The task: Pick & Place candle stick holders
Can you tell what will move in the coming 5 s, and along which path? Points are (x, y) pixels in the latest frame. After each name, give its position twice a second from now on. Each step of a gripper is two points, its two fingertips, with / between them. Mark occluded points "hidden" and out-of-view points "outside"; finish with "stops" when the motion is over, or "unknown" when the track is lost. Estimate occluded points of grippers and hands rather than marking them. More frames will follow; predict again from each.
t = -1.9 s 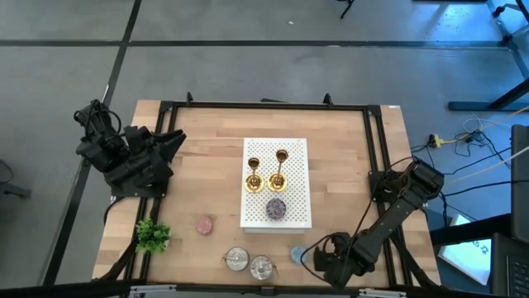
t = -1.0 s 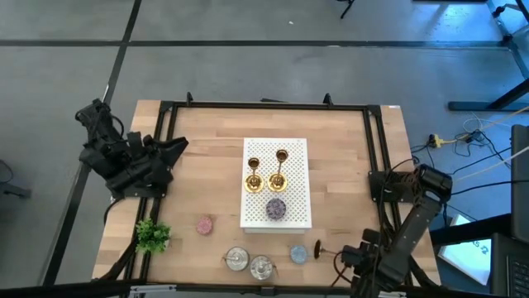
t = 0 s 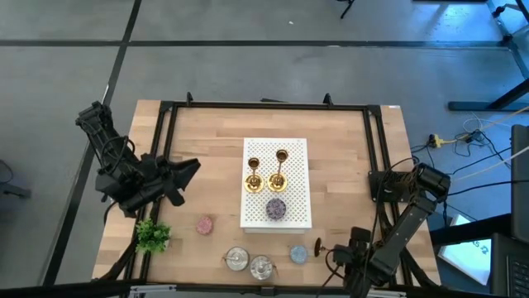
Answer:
gold candlestick holder: (332, 252) (331, 252) (333, 256) (345, 245) (339, 200) (337, 135) (338, 69) (293, 59) (277, 78) (273, 93) (276, 104)
robot's left gripper: (199, 161)/(201, 164) (199, 161)/(201, 165) (199, 161)/(201, 164) (199, 161)/(201, 164) (200, 156)/(201, 159) (204, 146)/(205, 149) (200, 119)/(199, 122) (211, 109)/(209, 112) (243, 107)/(239, 107) (259, 100)/(256, 95) (266, 96)/(264, 89)
robot's right gripper: (348, 262)/(351, 250) (348, 264)/(350, 252) (354, 263)/(354, 262) (366, 253)/(367, 252) (352, 213)/(353, 213) (337, 159)/(338, 158) (331, 81)/(331, 81) (281, 81)/(281, 80) (283, 79)/(283, 78) (286, 79)/(286, 78) (282, 83)/(282, 82)

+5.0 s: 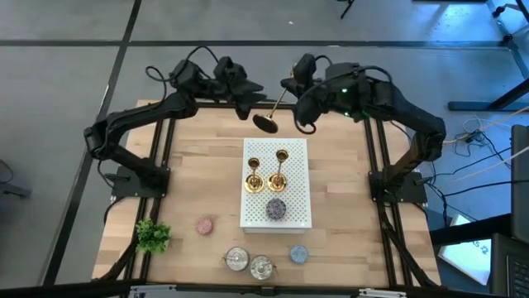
gold candlestick holder: (276, 104) (268, 108) (268, 111) (267, 109) (268, 107) (268, 100) (269, 92) (261, 76) (264, 67) (268, 89) (264, 94)
robot's left gripper: (266, 96)/(264, 89) (273, 94)/(270, 87) (265, 104)/(264, 98) (269, 112)/(268, 106) (271, 119)/(270, 113) (270, 116)/(270, 115) (268, 104)/(268, 103) (263, 87)/(263, 87) (268, 84)/(268, 85) (272, 109)/(272, 110) (269, 106)/(268, 106)
robot's right gripper: (282, 83)/(282, 82) (279, 85)/(278, 84) (276, 89)/(276, 89) (276, 87)/(276, 86) (277, 85)/(277, 84) (277, 84)/(277, 84) (271, 83)/(272, 72) (295, 73)/(309, 54) (298, 92)/(310, 81) (294, 105)/(304, 95) (273, 102)/(281, 88)

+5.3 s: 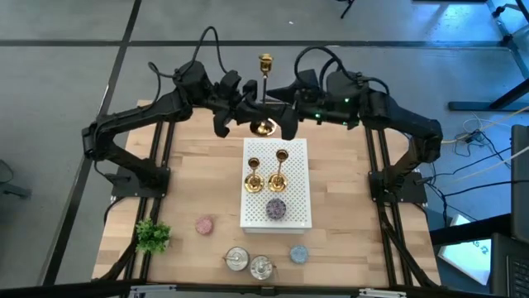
gold candlestick holder: (264, 100) (264, 103) (266, 104) (267, 102) (266, 100) (265, 103) (285, 103) (311, 107) (341, 134) (351, 155) (332, 170)
robot's left gripper: (269, 116)/(269, 116) (269, 120)/(269, 121) (269, 120)/(269, 121) (271, 118)/(271, 118) (271, 117)/(270, 118) (268, 117)/(267, 118) (246, 101)/(244, 107) (228, 93)/(227, 100) (233, 101)/(234, 107) (232, 110)/(235, 116) (232, 112)/(235, 118)
robot's right gripper: (258, 107)/(267, 93) (257, 109)/(264, 94) (257, 107)/(263, 93) (259, 103)/(261, 98) (256, 106)/(258, 103) (255, 106)/(255, 105) (275, 98)/(276, 97) (300, 111)/(300, 110) (331, 137)/(331, 136) (341, 157)/(341, 156) (322, 172)/(322, 171)

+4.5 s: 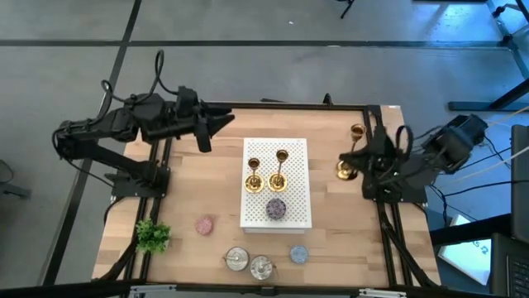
gold candlestick holder: (351, 155) (332, 170) (317, 176) (305, 176) stops
robot's right gripper: (341, 157)/(341, 156) (322, 172)/(322, 171) (308, 178)/(308, 177) (296, 179)/(296, 178) (293, 178)/(292, 177) (291, 178)/(291, 177) (291, 179)/(291, 177) (292, 179)/(291, 177) (292, 180)/(292, 178) (292, 180)/(292, 177) (291, 179)/(292, 170)

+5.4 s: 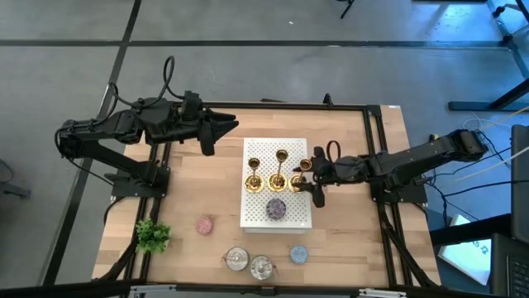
robot's left gripper: (236, 117)/(239, 122) (236, 118)/(239, 123) (236, 124)/(238, 130) (231, 164)/(230, 169) (215, 198)/(212, 206) (210, 213)/(208, 222) (212, 211)/(213, 220) (208, 211)/(210, 219) stops
robot's right gripper: (292, 185)/(293, 171) (305, 179)/(307, 164) (326, 174)/(325, 161) (343, 202)/(335, 195) (349, 239)/(342, 235) (333, 268)/(335, 260) (318, 274)/(317, 259) (301, 271)/(304, 251) (298, 268)/(302, 244) (296, 267)/(301, 244) (292, 264)/(298, 242)

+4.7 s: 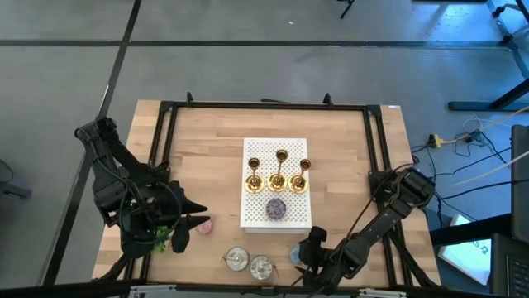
robot's left gripper: (208, 210)/(210, 218) (208, 211)/(210, 216) (208, 210)/(210, 216) (208, 210)/(210, 216) (207, 210)/(209, 216) (207, 210)/(208, 216) (210, 203)/(212, 208) (212, 199)/(214, 204) (213, 198)/(214, 203) stops
robot's right gripper: (295, 266)/(300, 243) (292, 263)/(297, 241) (293, 263)/(298, 245) (297, 266)/(301, 249) (304, 271)/(307, 253) (311, 263)/(313, 243) (311, 234)/(312, 214) (303, 222)/(304, 203) (298, 218)/(300, 200) (296, 220)/(298, 201) (292, 220)/(295, 200)

